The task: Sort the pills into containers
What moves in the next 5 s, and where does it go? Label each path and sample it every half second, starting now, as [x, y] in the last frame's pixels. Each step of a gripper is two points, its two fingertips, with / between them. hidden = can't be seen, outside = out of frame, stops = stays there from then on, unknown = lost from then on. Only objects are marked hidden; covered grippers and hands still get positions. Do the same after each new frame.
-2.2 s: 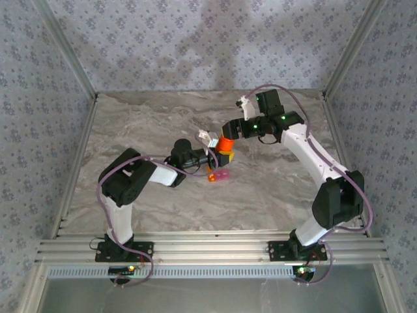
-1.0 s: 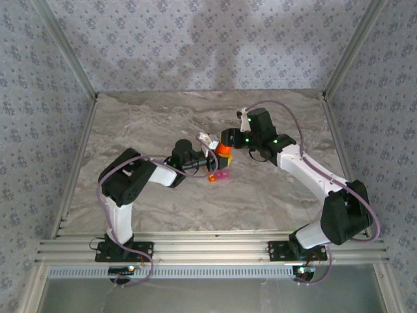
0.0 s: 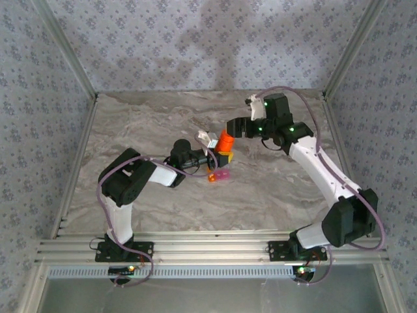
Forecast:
robot's right gripper: [227, 127]/[240, 126] [223, 134]/[234, 132] [223, 135]/[231, 133] [222, 136]/[231, 137] [220, 135]/[235, 135] [221, 130]/[235, 126] [222, 136]/[233, 133] [223, 136]/[230, 135] [222, 136]/[230, 136] [223, 129]/[236, 128] [221, 128]/[234, 124]

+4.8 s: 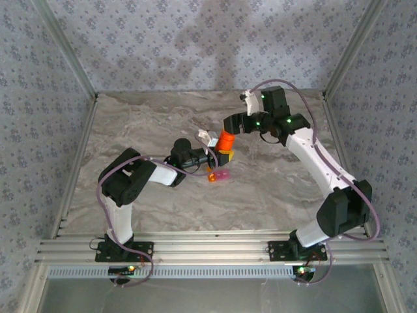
orange pill bottle: [224, 143] [224, 144] [224, 144] [225, 145] [224, 145] [230, 138] [218, 131] [214, 134] stops
robot's left gripper: [228, 144]/[233, 151] [228, 144]/[233, 152] [228, 144]/[233, 152] [228, 146]/[233, 153] [227, 143]/[233, 151] [233, 136]/[238, 145] [221, 133]/[224, 141] [219, 137]/[221, 145] stops
robot's right gripper: [224, 124]/[236, 121] [221, 131]/[232, 128] [221, 133]/[230, 131] [222, 133]/[231, 133] [222, 130]/[233, 132] [231, 123]/[245, 125] [232, 113]/[244, 111] [218, 125]/[228, 118] [217, 130]/[225, 123] [217, 128]/[223, 123] [216, 128]/[223, 126]

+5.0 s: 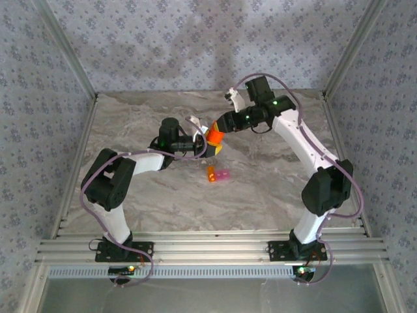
robot's right gripper: [216, 128]/[223, 126] [216, 129]/[224, 130] [218, 120]/[232, 123] [223, 118]/[235, 115] [219, 122]/[228, 117] [218, 125]/[226, 121] [216, 125]/[223, 124] [215, 126]/[223, 128] [224, 116]/[237, 115] [218, 123]/[228, 119] [218, 125]/[226, 122]

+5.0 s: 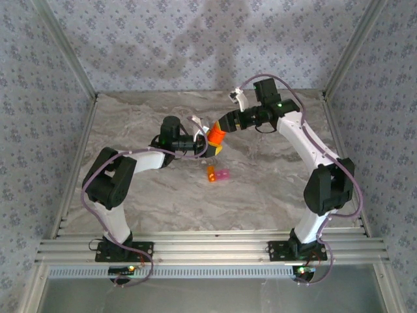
orange pill bottle: [216, 135] [216, 135] [216, 135] [214, 138] [213, 139] [217, 139] [220, 139] [215, 140] [211, 140] stops
robot's right gripper: [218, 125]/[226, 122] [218, 126]/[225, 123] [217, 127]/[223, 124] [216, 128]/[222, 127] [211, 130]/[219, 130] [212, 126]/[222, 127] [223, 113]/[237, 116] [225, 119]/[236, 112] [213, 133]/[221, 123] [207, 138]/[215, 127] [208, 138]/[213, 131]

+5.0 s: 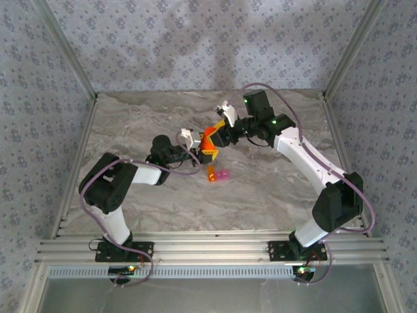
robot's left gripper: [214, 140]/[218, 150] [212, 138]/[217, 147] [209, 135]/[214, 144] [209, 131]/[215, 140] [212, 133]/[215, 142] [214, 136]/[217, 146] stops
robot's right gripper: [208, 138]/[213, 131] [204, 136]/[211, 130] [201, 132]/[209, 128] [214, 128]/[225, 123] [214, 126]/[222, 115] [206, 133]/[213, 122] [203, 135]/[210, 124] [208, 131]/[215, 119] [205, 132]/[213, 121] [204, 132]/[209, 126] [201, 130]/[209, 126]

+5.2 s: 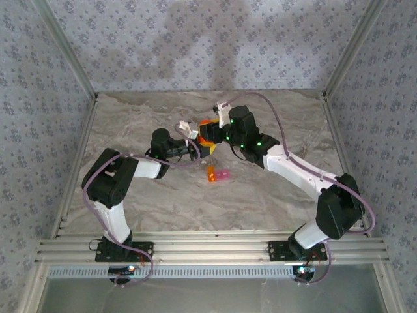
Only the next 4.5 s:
robot's right gripper: [201, 127]/[209, 124] [208, 123]/[220, 119] [216, 122]/[224, 112] [208, 129]/[214, 119] [207, 130]/[211, 123] [201, 128]/[209, 123] [201, 124]/[212, 120] [217, 120]/[227, 112] [212, 127]/[219, 117] [208, 130]/[213, 120]

